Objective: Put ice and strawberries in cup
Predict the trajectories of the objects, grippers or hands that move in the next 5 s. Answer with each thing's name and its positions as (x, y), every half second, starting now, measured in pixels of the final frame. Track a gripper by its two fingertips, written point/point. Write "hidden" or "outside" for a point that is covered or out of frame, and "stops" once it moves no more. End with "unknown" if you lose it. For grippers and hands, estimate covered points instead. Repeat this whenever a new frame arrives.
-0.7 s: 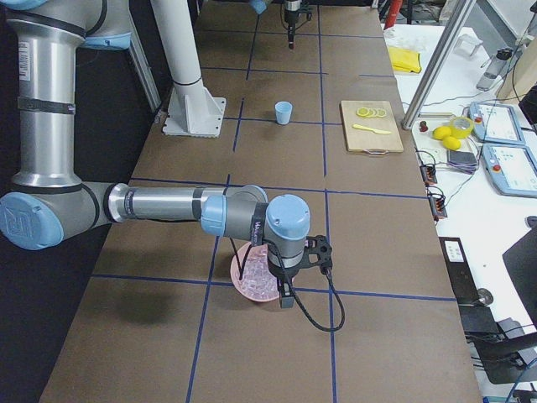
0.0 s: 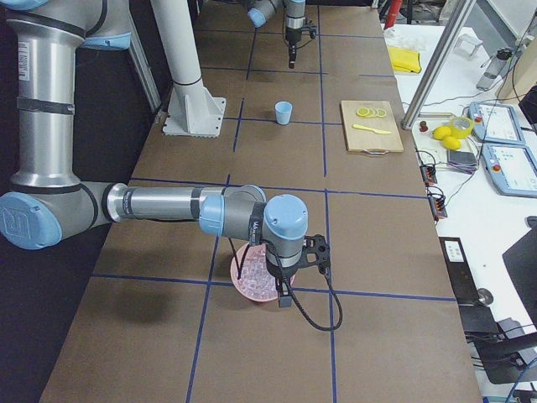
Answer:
small red strawberry: (291, 66) (288, 81) (284, 95) (283, 102) hidden hidden hidden hidden hidden hidden hidden
robot's left gripper: (290, 72)/(290, 75) (288, 87)/(289, 90) (282, 99)/(283, 102) (279, 103)/(280, 107) (278, 98)/(281, 108) (281, 90)/(282, 101) (298, 54)/(294, 64) (312, 14)/(306, 22) outside outside outside

